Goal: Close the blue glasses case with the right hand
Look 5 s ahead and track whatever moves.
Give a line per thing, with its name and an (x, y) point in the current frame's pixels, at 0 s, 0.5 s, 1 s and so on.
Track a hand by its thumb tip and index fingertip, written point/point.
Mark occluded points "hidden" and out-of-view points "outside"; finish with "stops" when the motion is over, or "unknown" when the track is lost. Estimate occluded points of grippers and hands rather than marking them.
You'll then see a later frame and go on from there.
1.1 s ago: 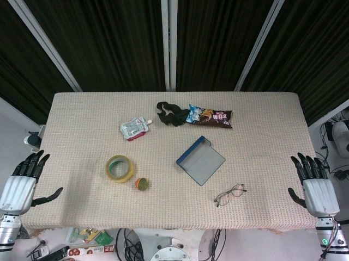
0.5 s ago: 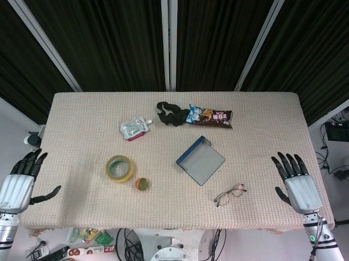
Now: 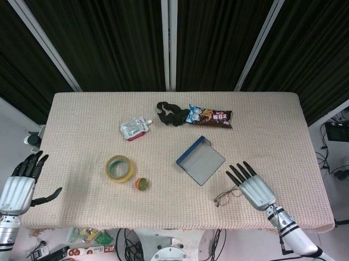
thin-framed eyeglasses: (230, 195) (230, 195) (229, 195) (229, 195) (228, 192) (223, 184) (206, 164) (197, 158) stops
left robot hand: (62, 188)/(48, 156) (61, 189)/(47, 157) (60, 189)/(46, 157) (59, 190)/(46, 158) (58, 190)/(45, 158) (57, 191)/(44, 158) (55, 191)/(42, 159) (54, 191)/(41, 160) stops
right robot hand: (236, 185)/(226, 172) (226, 188)/(216, 179) (219, 183)/(214, 169) (220, 183)/(215, 169) (221, 183)/(215, 167) (217, 175)/(212, 158) (202, 155)/(198, 139) (195, 150)/(187, 133) (193, 150)/(187, 134) (196, 154)/(188, 145) (212, 165)/(199, 150)

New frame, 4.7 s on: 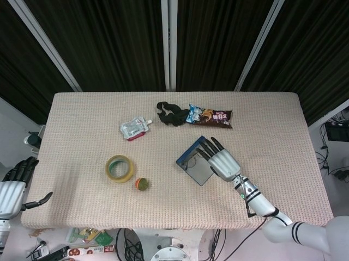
thin-framed eyeglasses: (195, 157) (195, 157) (193, 156) (189, 152) (185, 150) (186, 150) (201, 163) (213, 174) (213, 176) (212, 176) hidden
blue glasses case: (201, 160) (201, 160) (198, 159) (194, 155) (190, 151) (189, 150) (202, 161) (213, 171) (212, 174) (210, 174) (209, 173)
left robot hand: (52, 192)/(39, 160) (53, 192)/(40, 160) (49, 192)/(33, 161) (47, 192)/(28, 163) (45, 192)/(24, 164) (44, 192)/(22, 166) (43, 194)/(21, 167) (44, 194)/(23, 166) (43, 194)/(21, 167) stops
right robot hand: (209, 163)/(196, 149) (215, 167)/(200, 151) (207, 164)/(195, 152) (200, 159)/(193, 146) (194, 154)/(192, 141) (192, 152)/(188, 138) (208, 160)/(204, 143) (216, 167)/(211, 148) (213, 167)/(205, 148) (208, 168)/(197, 149) (222, 167)/(211, 147)

